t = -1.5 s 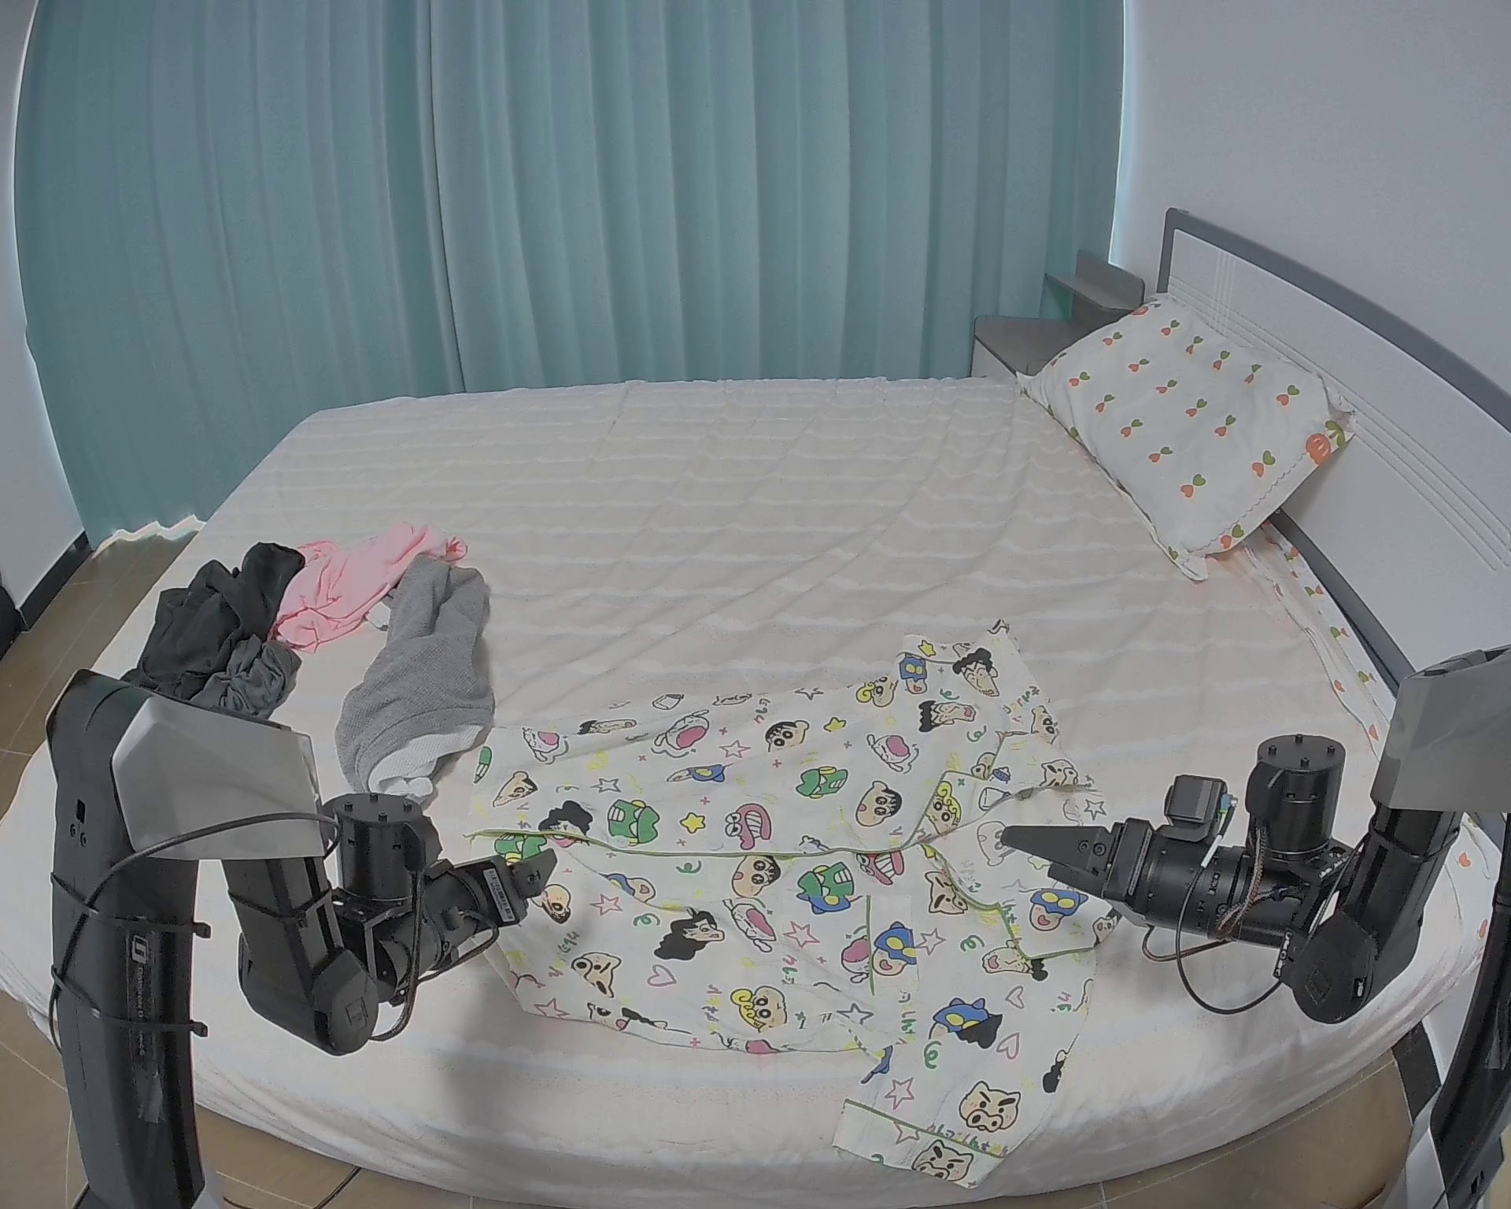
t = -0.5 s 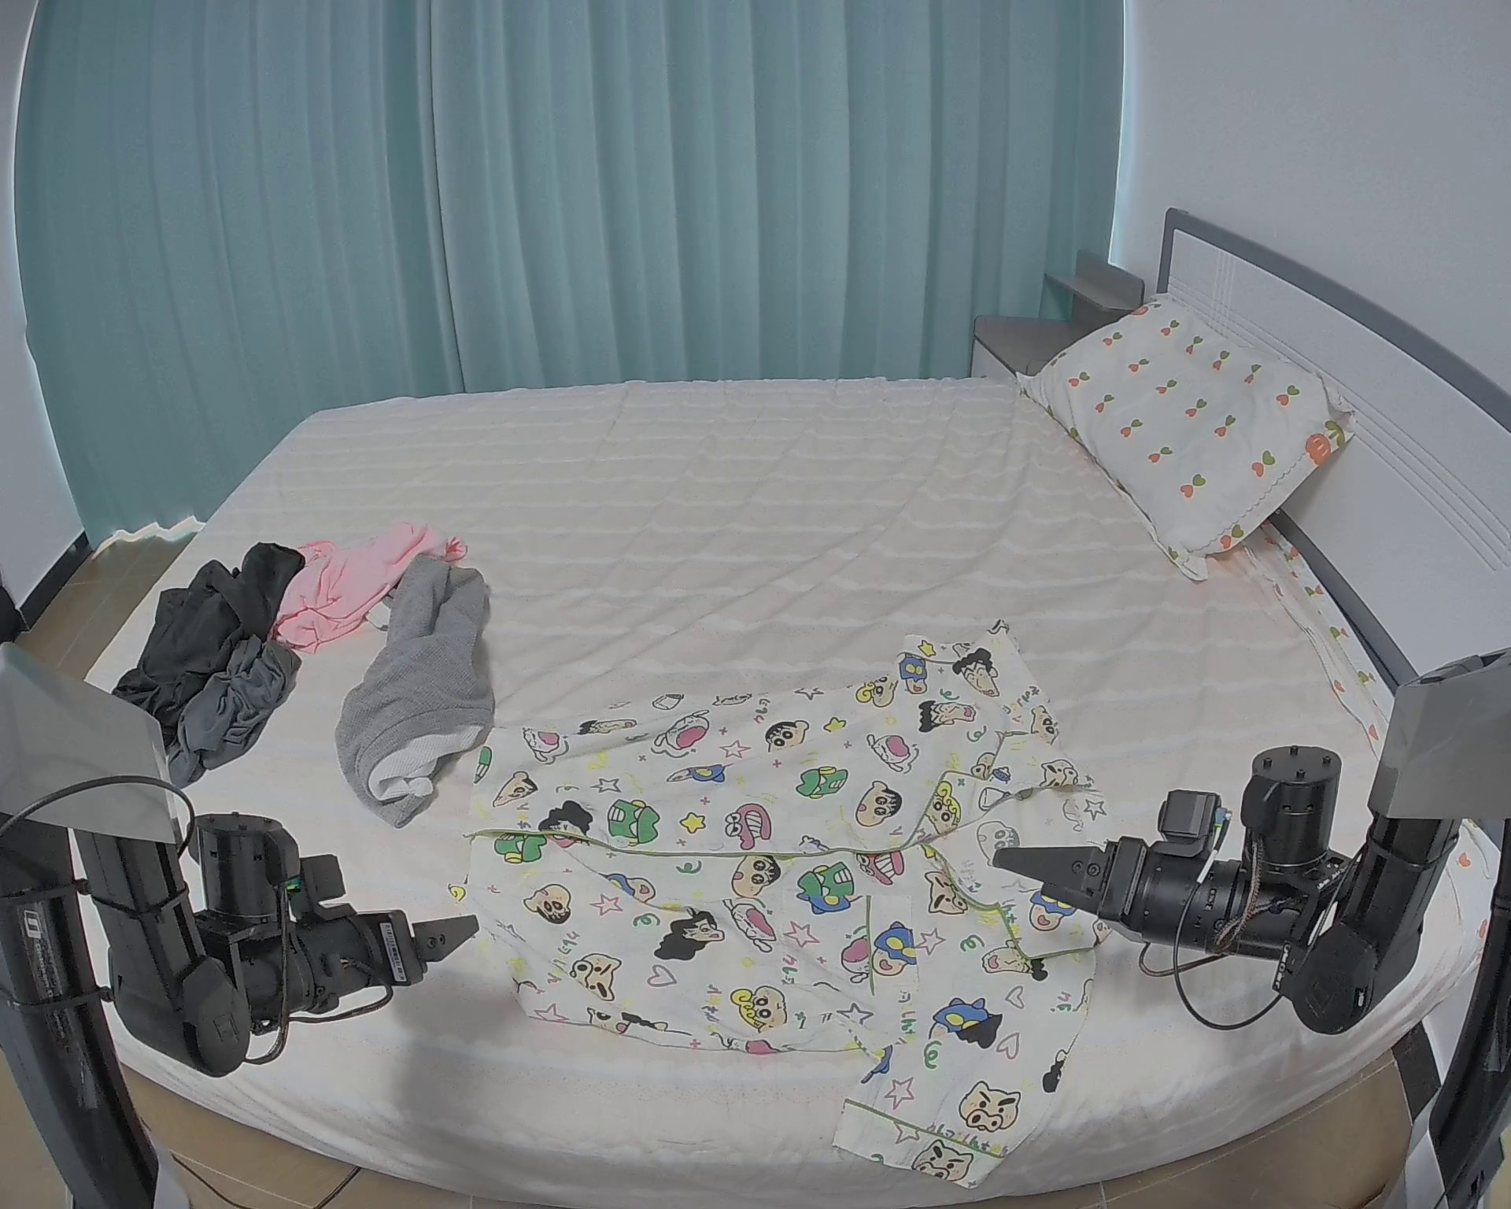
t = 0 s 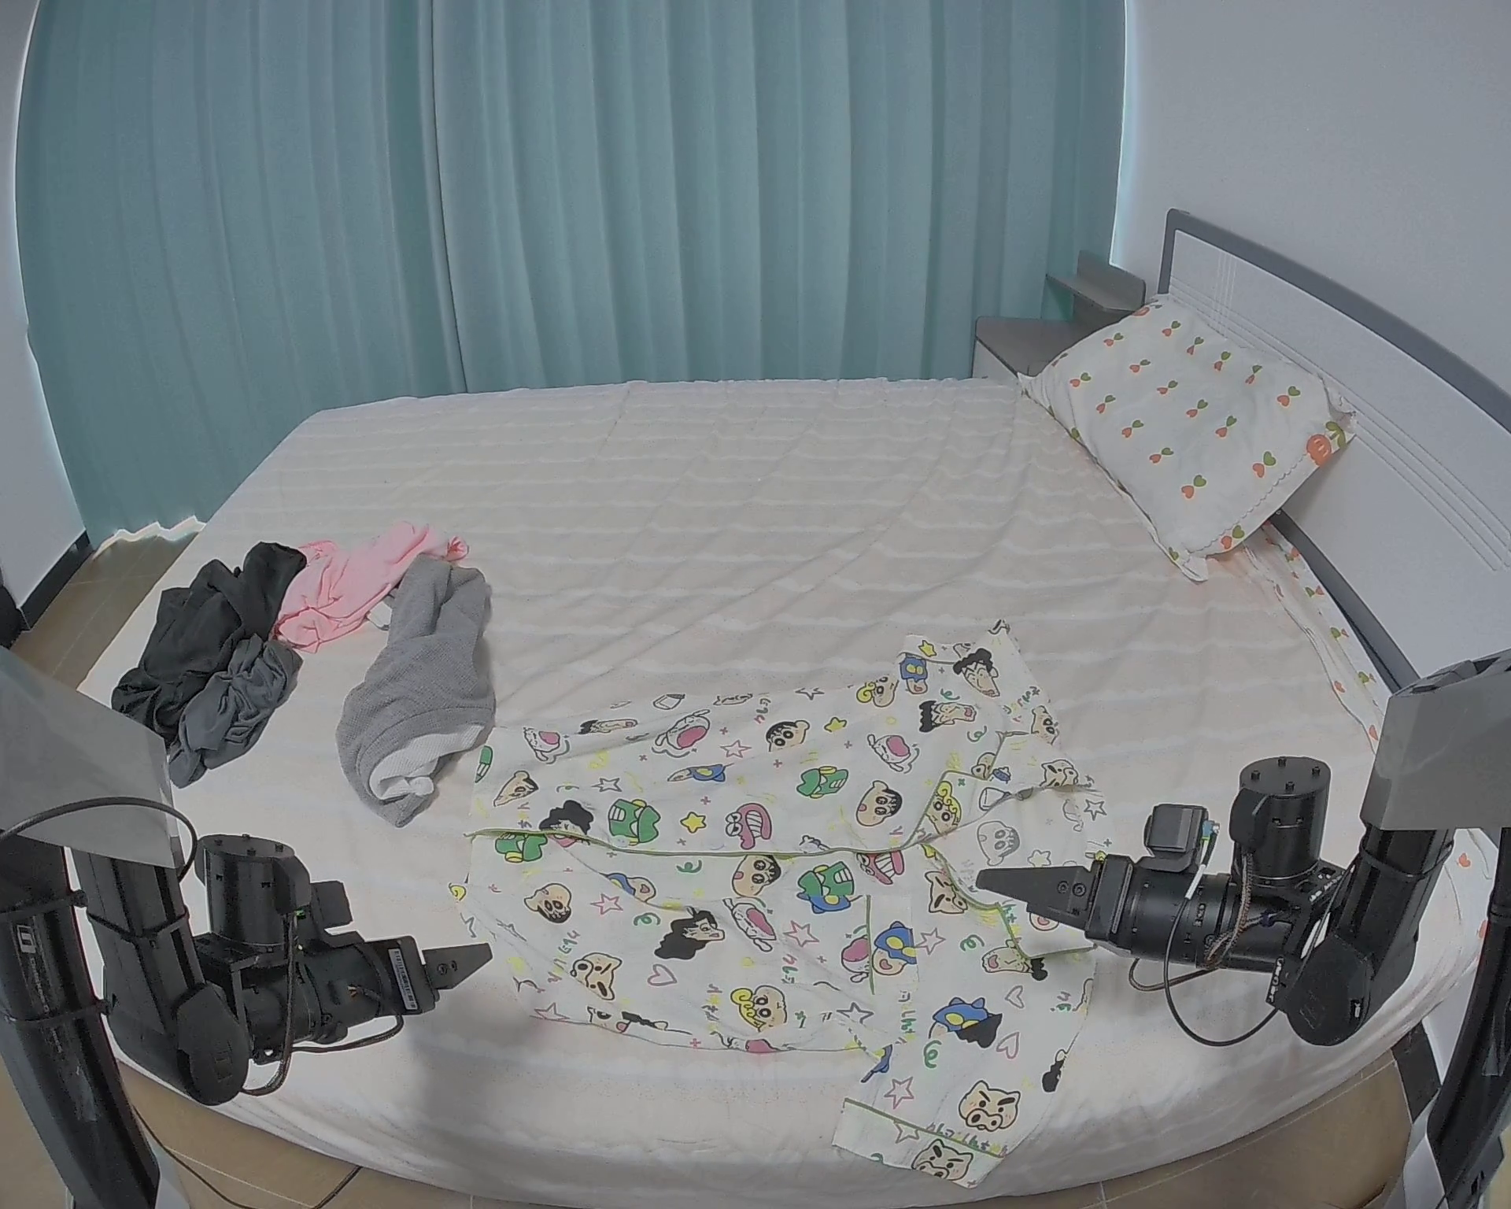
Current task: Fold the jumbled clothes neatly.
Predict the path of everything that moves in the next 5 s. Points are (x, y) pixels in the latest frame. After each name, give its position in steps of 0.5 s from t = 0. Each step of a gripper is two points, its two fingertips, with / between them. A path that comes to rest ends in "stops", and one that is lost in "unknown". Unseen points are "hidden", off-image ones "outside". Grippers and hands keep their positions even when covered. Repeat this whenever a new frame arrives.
white cartoon-print pajama shirt: (817, 876) (825, 858) (834, 841) (846, 825) (879, 824) (923, 831) stops
robot's left gripper: (397, 962)/(486, 952) (419, 984)/(510, 974) (417, 982)/(509, 973) (420, 964)/(509, 944) (426, 949)/(515, 927) (469, 931)/(561, 894) (499, 937)/(587, 876) (482, 916)/(570, 861) (482, 906)/(574, 864) (507, 886)/(601, 848) (512, 897)/(610, 872)
robot's right gripper: (985, 876)/(1033, 903) (982, 880)/(1031, 906) (978, 884)/(1027, 910) (977, 887)/(1027, 912) (973, 898)/(1024, 919) (969, 907)/(1022, 925) stops

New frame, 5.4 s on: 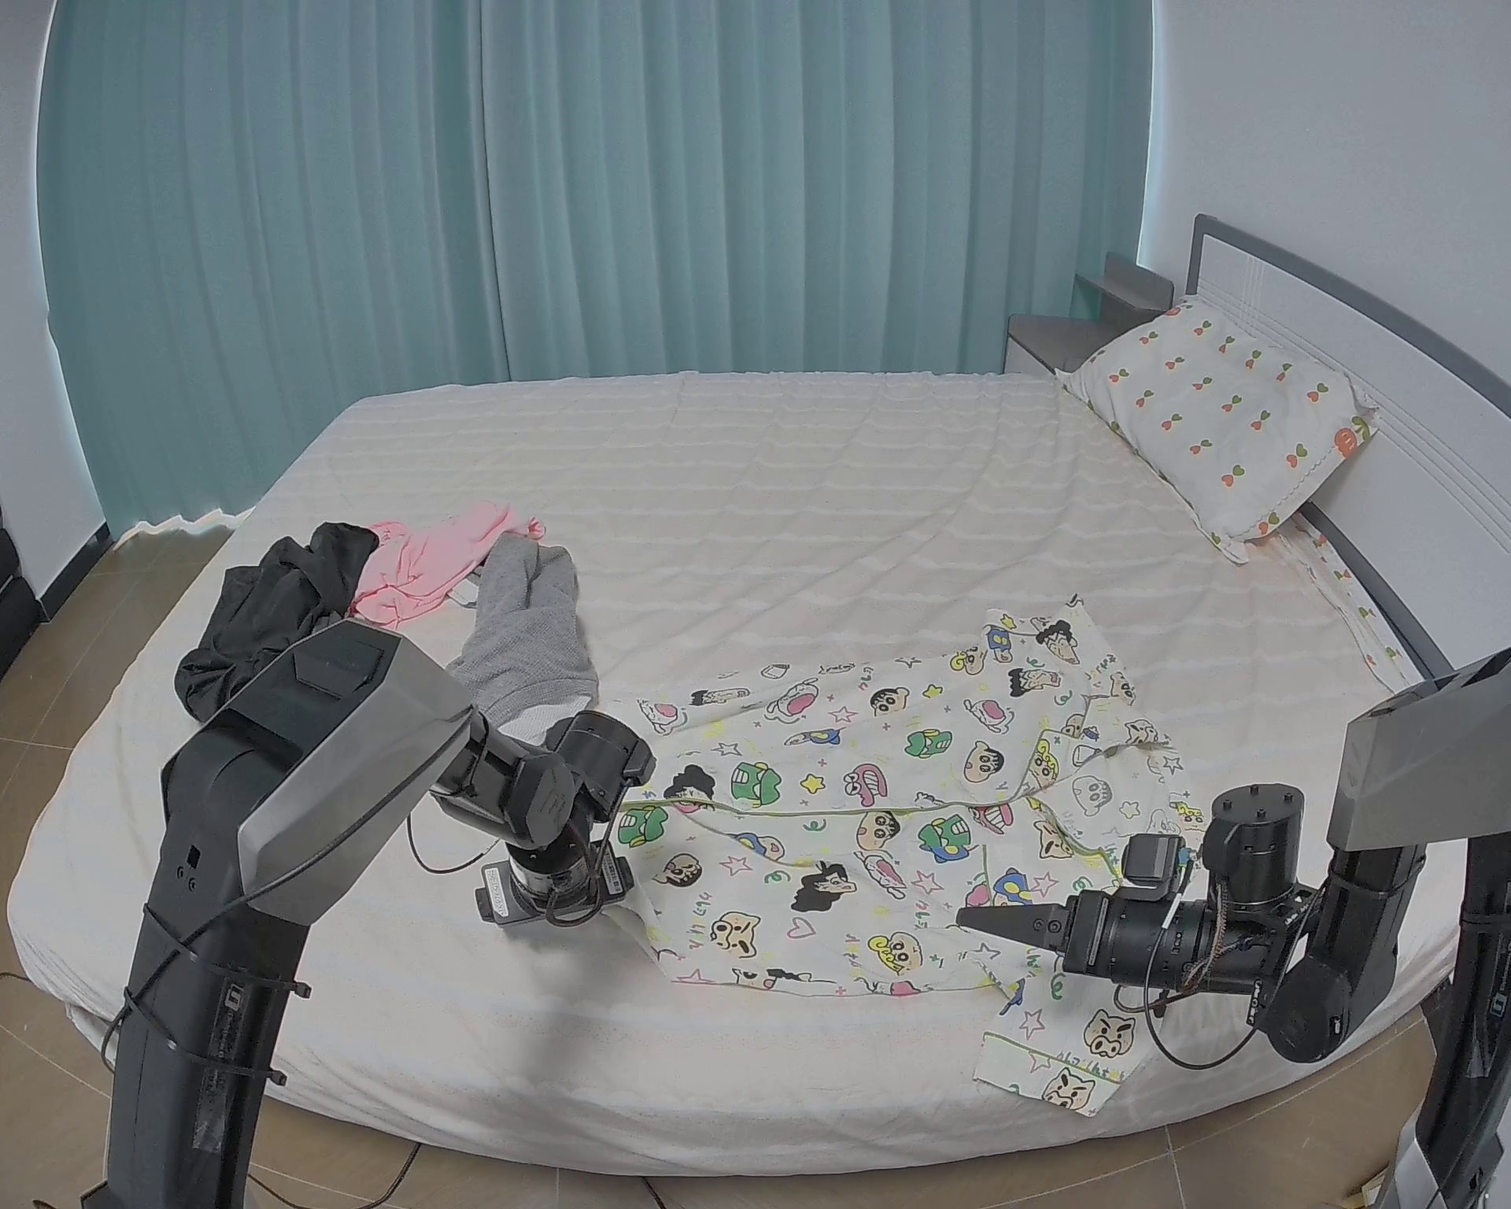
robot's left gripper: (507, 922)/(608, 902) (488, 932)/(592, 910) (443, 929)/(545, 906) (449, 911)/(549, 884) (492, 921)/(594, 900) (498, 912)/(596, 888) (485, 947)/(591, 939) (434, 946)/(543, 951) (410, 930)/(516, 922) (450, 926)/(557, 926) (487, 923)/(590, 910)

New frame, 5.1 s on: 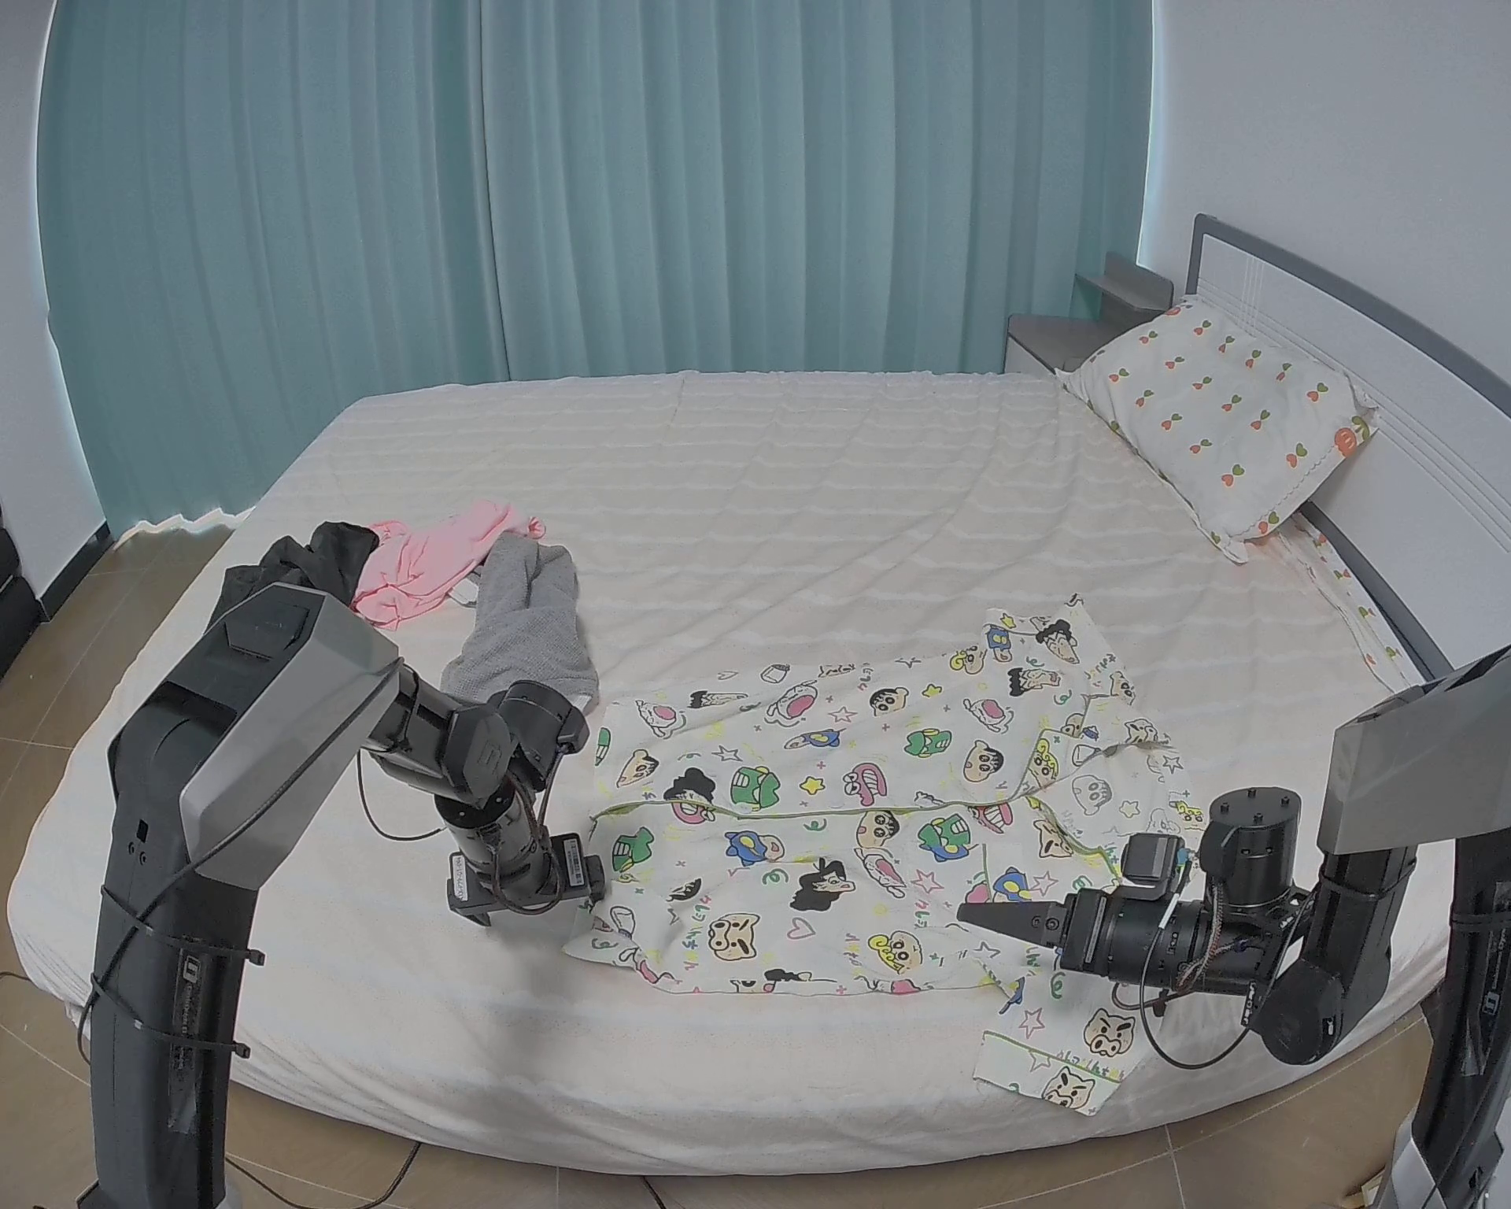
robot's left gripper: (491, 919)/(594, 903) (502, 939)/(607, 925) (475, 957)/(582, 955) (433, 955)/(538, 955) (509, 915)/(608, 906) (582, 951)/(669, 966) (580, 935)/(668, 953) (603, 934)/(669, 949) (591, 968)/(594, 968) (552, 981)/(556, 982) (518, 1014)/(522, 1015)

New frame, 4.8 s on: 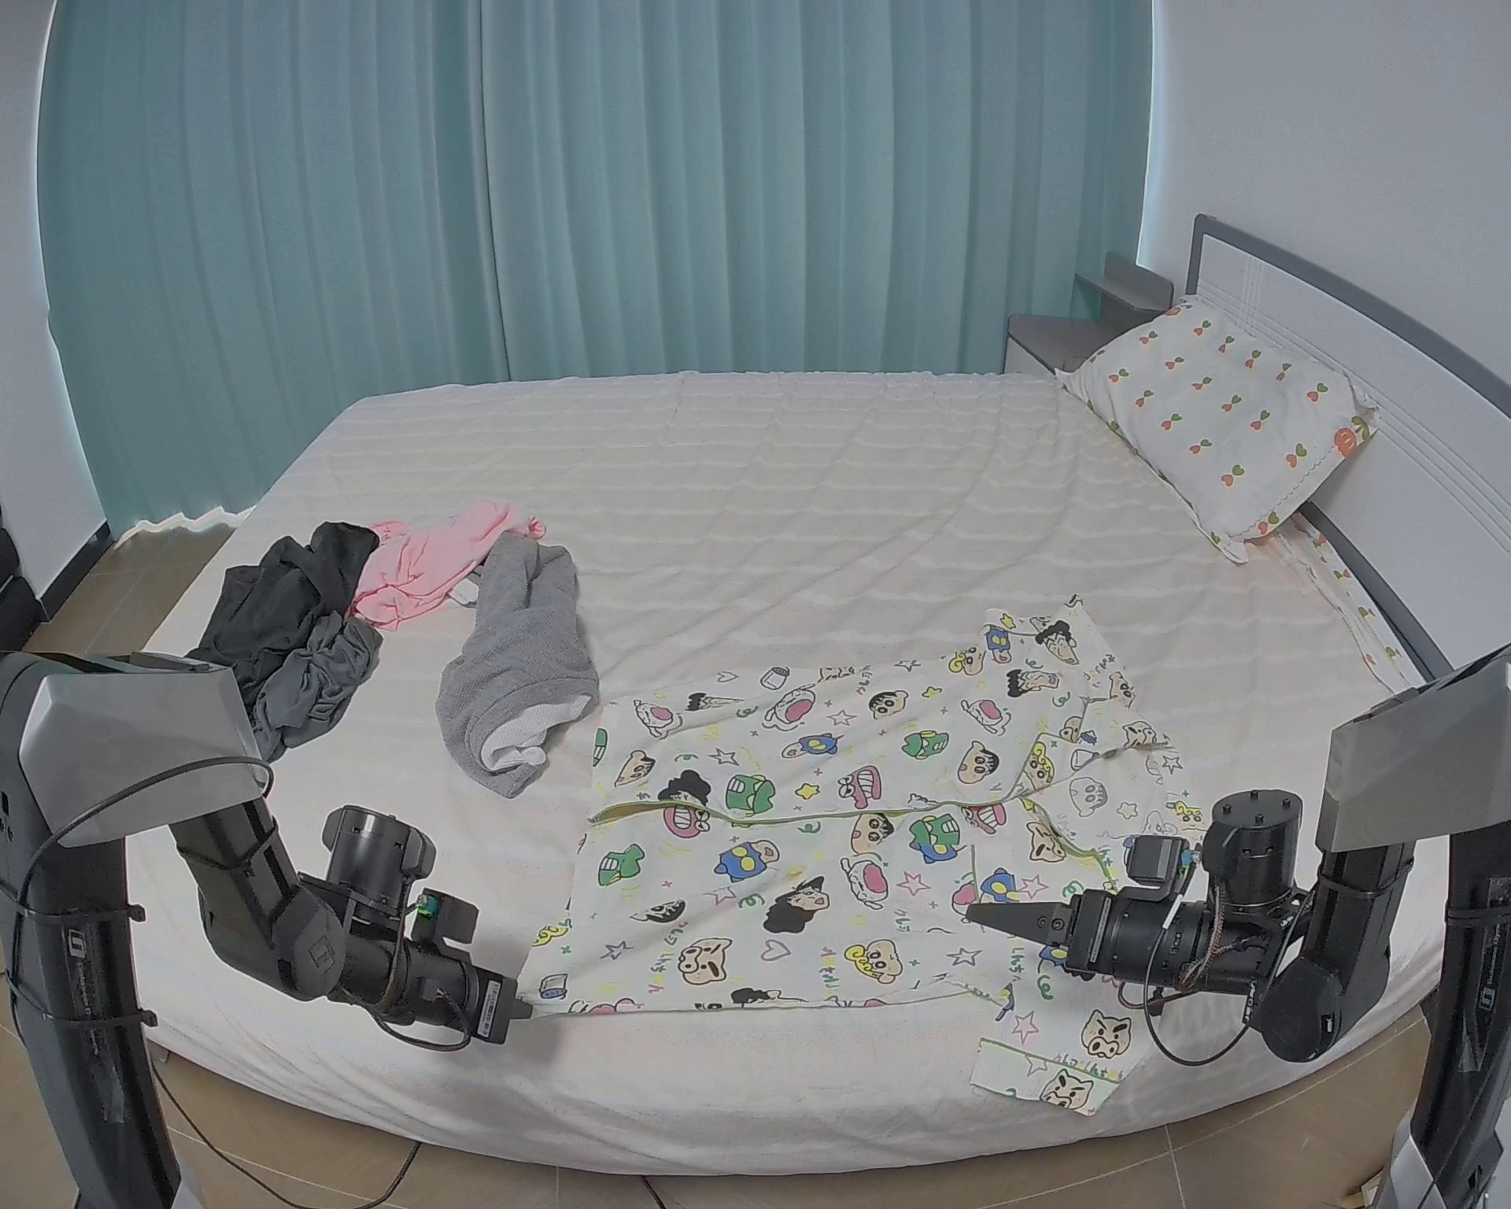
white cartoon-print pajama shirt: (892, 843) (888, 848) (888, 848) (888, 848) (888, 848) (889, 848) (893, 849) (898, 850) (899, 852) (899, 859) (899, 891)
robot's left gripper: (523, 1011)/(527, 1012) (516, 1017)/(519, 1019) (515, 1023)/(519, 1024) (516, 1023)/(520, 1024) (516, 1024)/(519, 1025) (518, 1021)/(521, 1023) (508, 1026)/(512, 1027) (500, 1039)/(504, 1040) (498, 1035)/(502, 1036) (531, 982)/(535, 981) (597, 940)/(601, 939)
robot's right gripper: (972, 909)/(1028, 925) (1013, 903)/(1069, 928) (1082, 902)/(1145, 927) (1114, 926)/(1180, 939) (1106, 944)/(1178, 951) (1106, 946)/(1150, 947) (1151, 962)/(1154, 961) (1168, 990)/(1172, 990) (1179, 999)/(1182, 998) (1157, 962)/(1233, 952) (1115, 884)/(1186, 892)

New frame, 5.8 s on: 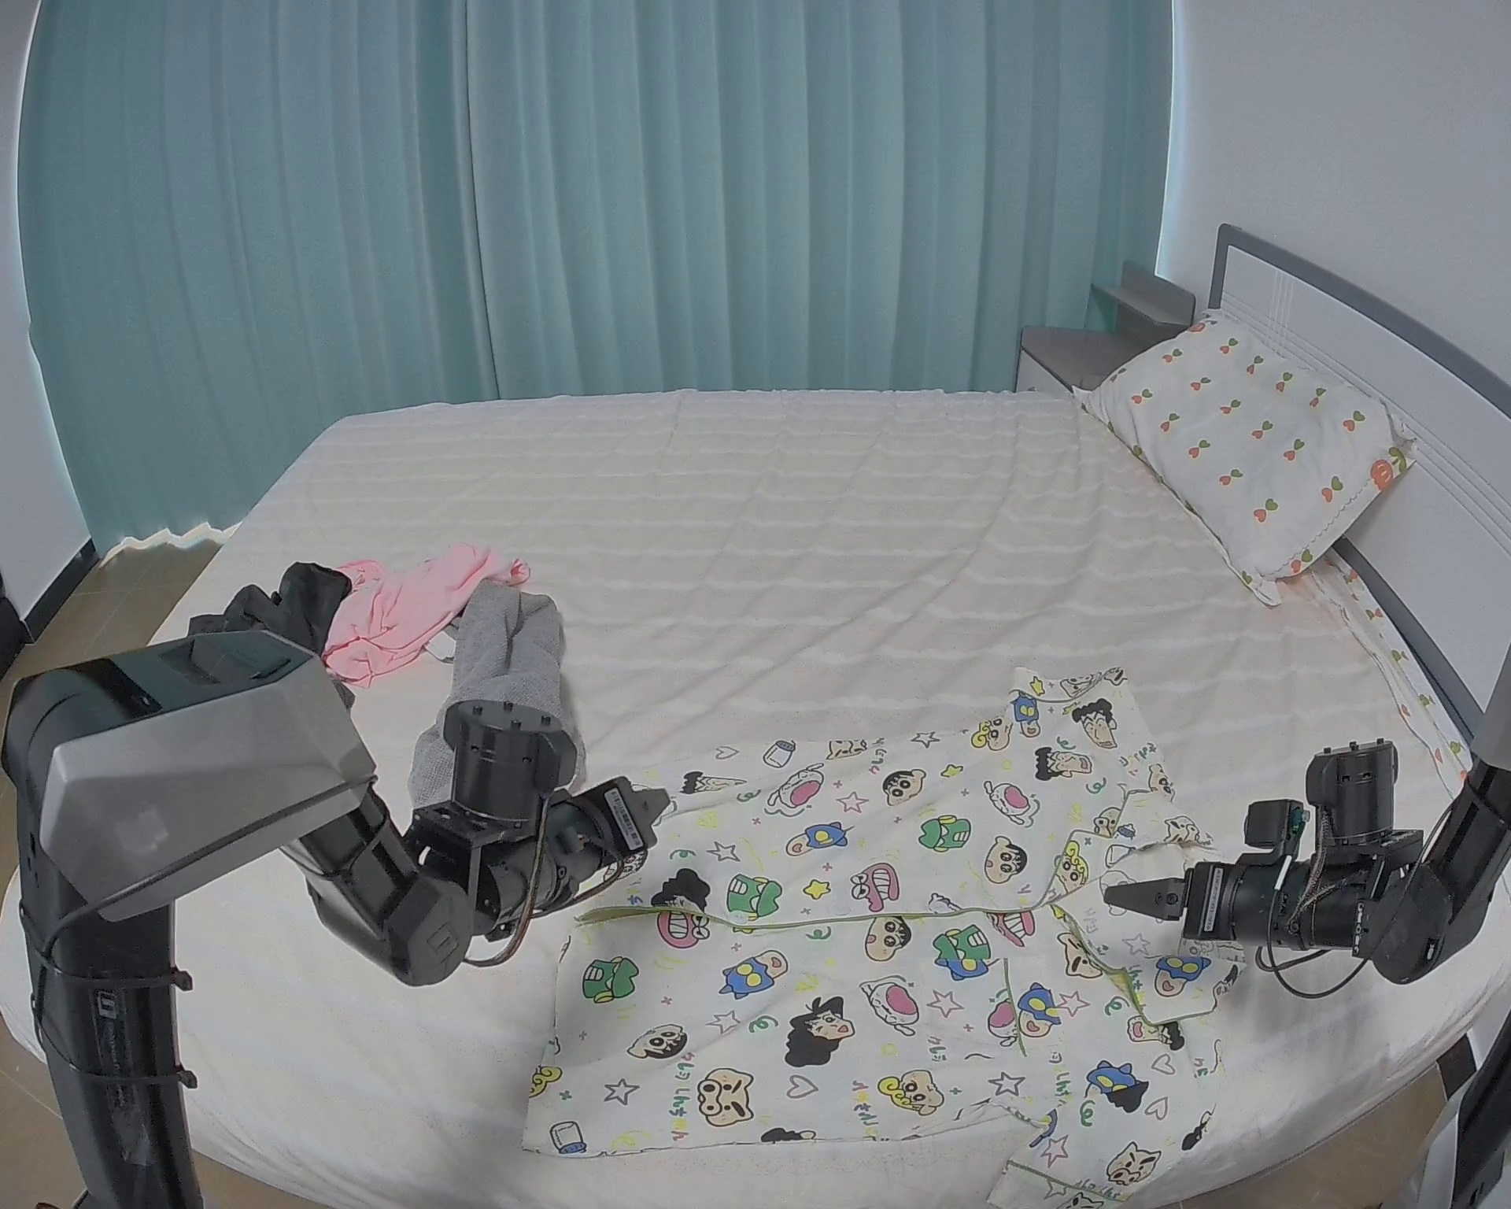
white cartoon-print pajama shirt: (899, 942) (899, 942) (899, 942) (899, 942) (901, 963) stops
robot's left gripper: (590, 817)/(665, 783) (555, 777)/(639, 731) (563, 810)/(645, 762) (577, 815)/(662, 766) (576, 814)/(663, 767) (589, 831)/(676, 790) (632, 821)/(638, 818) (621, 747)/(625, 745) (590, 731)/(594, 730) (547, 750)/(614, 720) (523, 839)/(614, 805)
robot's right gripper: (1108, 895)/(1180, 901) (1101, 901)/(1173, 903) (1092, 910)/(1165, 910) (1091, 916)/(1163, 915) stops

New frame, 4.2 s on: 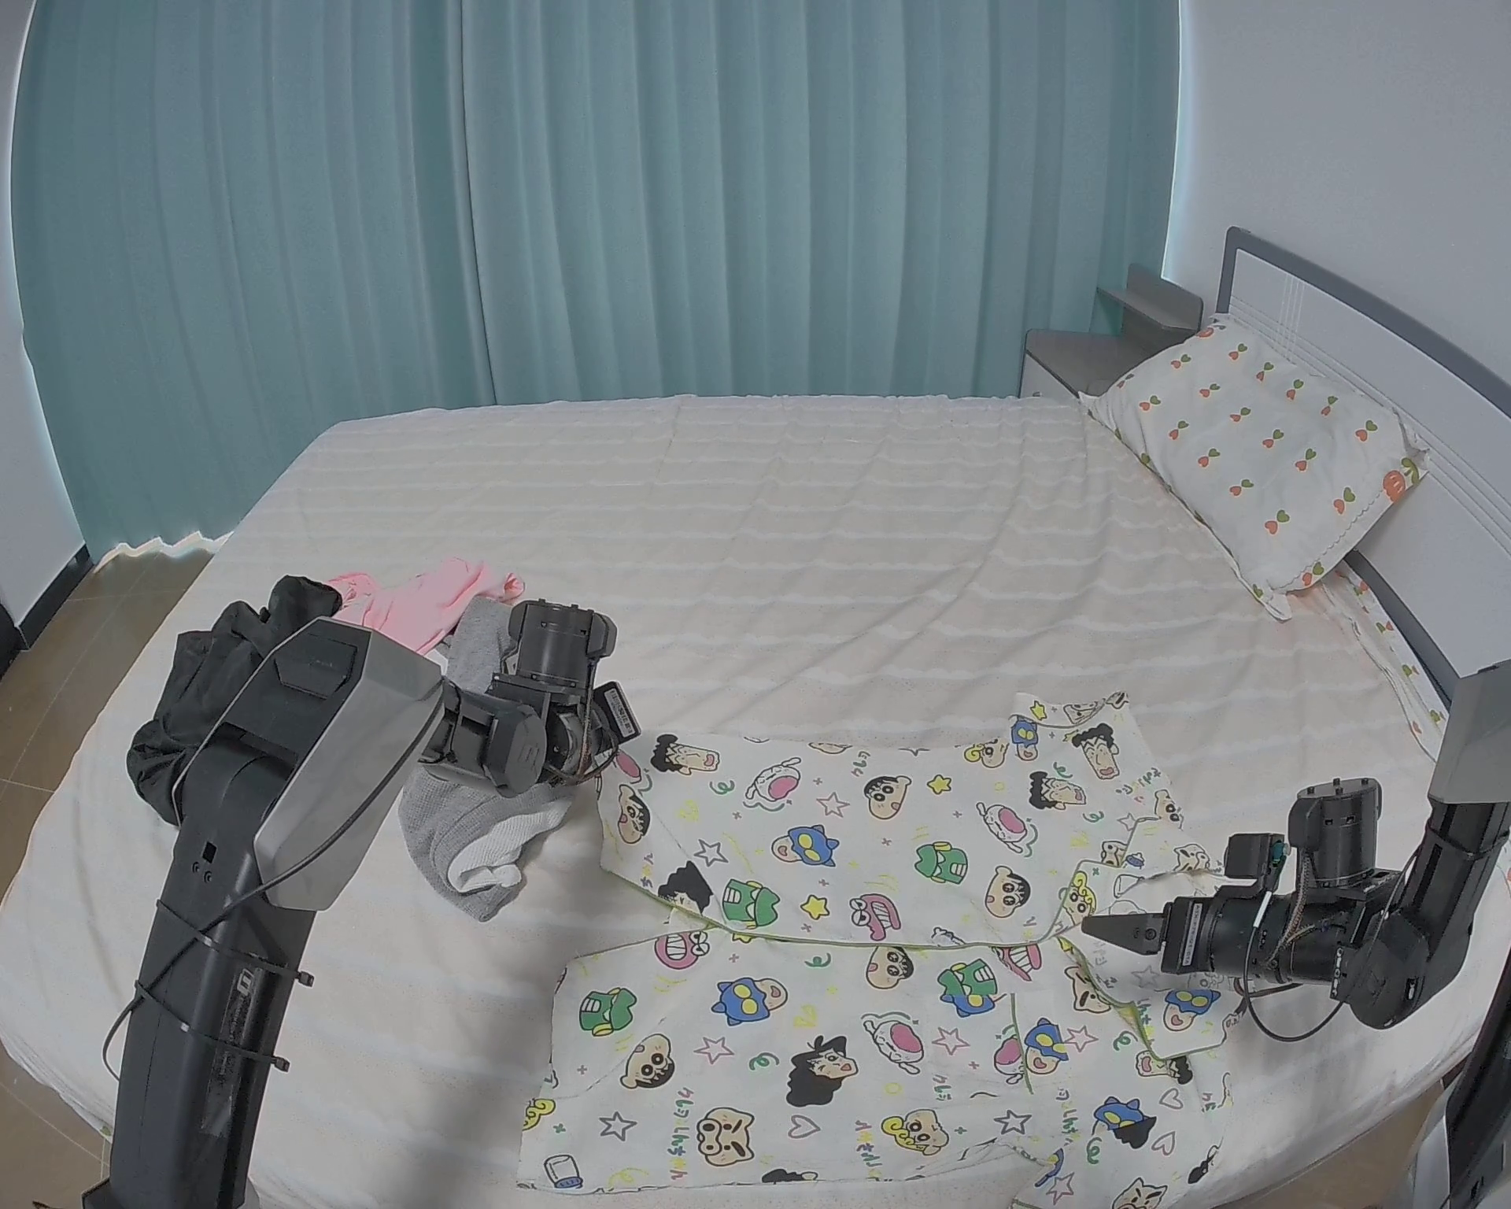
robot's left gripper: (586, 730)/(590, 728) (526, 772)/(612, 735) (543, 891)/(634, 850) (561, 890)/(655, 878) (576, 878)/(671, 886) (596, 871)/(691, 881) (621, 874)/(625, 875) (582, 880)/(609, 887) (554, 864)/(643, 905) (577, 867)/(666, 909) (622, 897)/(627, 899)

